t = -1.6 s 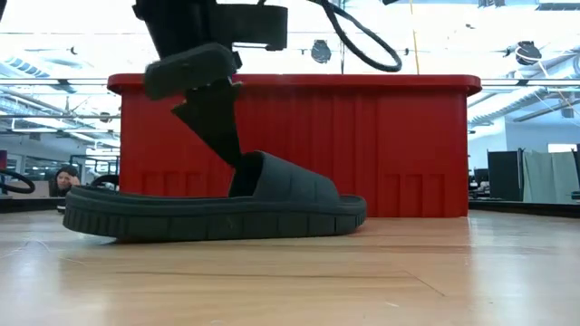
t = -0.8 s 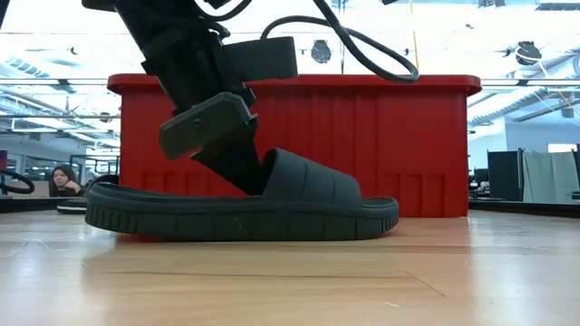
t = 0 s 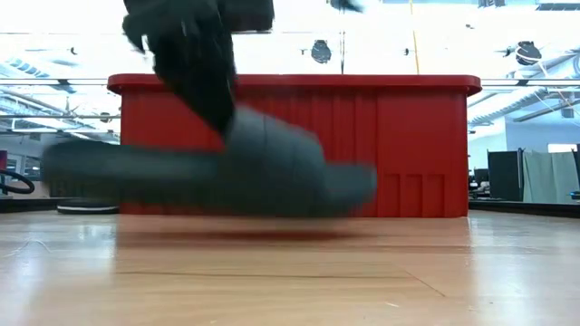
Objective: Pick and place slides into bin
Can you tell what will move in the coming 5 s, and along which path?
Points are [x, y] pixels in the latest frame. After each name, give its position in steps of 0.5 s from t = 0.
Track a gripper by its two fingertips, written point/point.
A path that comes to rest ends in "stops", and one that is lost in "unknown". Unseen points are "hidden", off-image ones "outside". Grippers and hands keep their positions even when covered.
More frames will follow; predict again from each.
dark gray slide sandal: [210, 169] [233, 65] [251, 3] [256, 6] [257, 8] [263, 11] [262, 9] [260, 8] stops
robot's left gripper: [246, 154]/[245, 154] [250, 10]/[250, 10] outside outside outside outside outside outside outside stops

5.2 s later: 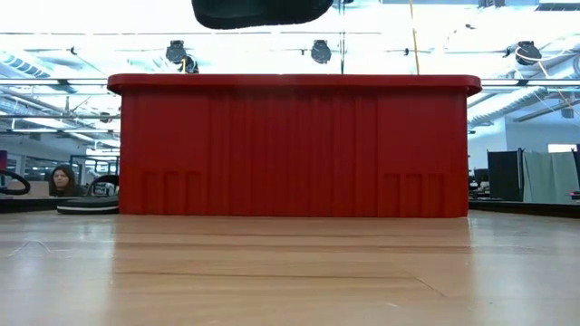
dark gray slide sandal: [262, 5] [283, 31] [328, 61] [373, 71] [399, 93] hidden hidden hidden hidden hidden hidden
robot's left gripper: outside outside [256, 2]/[265, 3] [248, 16]/[257, 18] stops
robot's right gripper: outside [311, 11]/[311, 11] [343, 57]/[343, 57] [377, 55]/[377, 55] [399, 80]/[399, 80] [404, 116]/[404, 116] [382, 124]/[382, 124] [375, 124]/[375, 124] stops

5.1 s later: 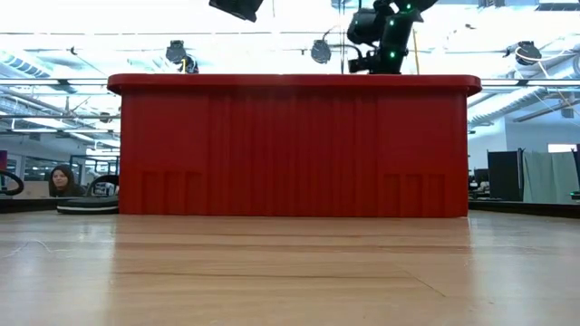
black slide sandal: hidden hidden hidden hidden hidden hidden hidden hidden hidden [75, 63] [216, 17]
robot's left gripper: [249, 17]/[258, 20] [224, 23]/[232, 23] [116, 40]/[121, 27] outside outside outside outside outside outside outside outside
robot's right gripper: [372, 119]/[370, 117] [356, 72]/[354, 71] [360, 30]/[356, 34] [359, 23]/[355, 27] [359, 22]/[355, 27] [357, 21]/[353, 25] [357, 20]/[353, 25] [357, 20]/[353, 25] [359, 18]/[355, 22] outside/[366, 5] outside

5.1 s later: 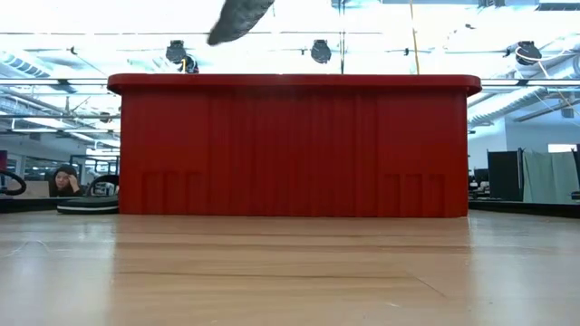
robot's left gripper: [245, 1]/[245, 1] [282, 50]/[282, 50] [319, 107]/[319, 107] [320, 136]/[320, 136] [320, 146]/[321, 146] [317, 146]/[324, 145] [325, 145]/[337, 142] [321, 125]/[332, 123] [272, 78]/[282, 77] [179, 43]/[193, 44] [143, 47]/[158, 48]

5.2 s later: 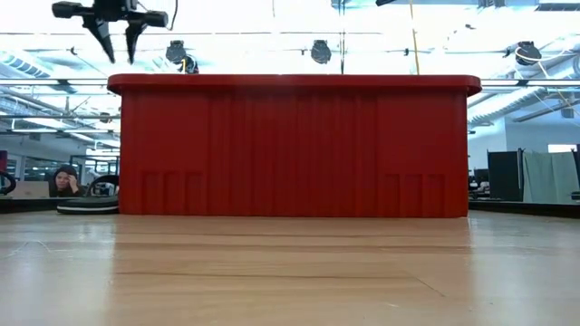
robot's left gripper: [120, 61]/[136, 62] [92, 85]/[110, 87] [64, 119]/[85, 122] [69, 129]/[88, 132] [63, 139]/[82, 141] [76, 160]/[94, 163] [97, 175]/[113, 176] [104, 176]/[121, 177] [113, 177]/[129, 176] [100, 185]/[116, 187] [101, 186]/[102, 186]
robot's right gripper: outside/[374, 2] outside/[374, 2] outside outside [367, 13]/[364, 15] [366, 6]/[364, 8] [365, 2]/[363, 4] outside/[361, 1] outside stops

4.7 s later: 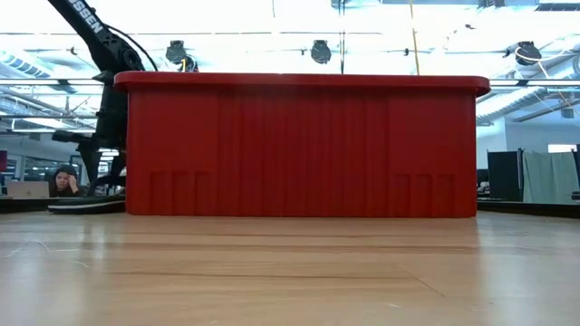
black slide with white stripe: [101, 198] [111, 195] [112, 146] [111, 78] [160, 32] [237, 32] [273, 33] [280, 34] [295, 34] stops
robot's left gripper: [96, 186]/[112, 188] [100, 186]/[101, 186] [103, 142]/[103, 142] [100, 74]/[100, 74] [150, 29]/[150, 29] [225, 20]/[225, 20] [260, 27]/[260, 27] [267, 23]/[267, 23] [281, 23]/[281, 23] stops

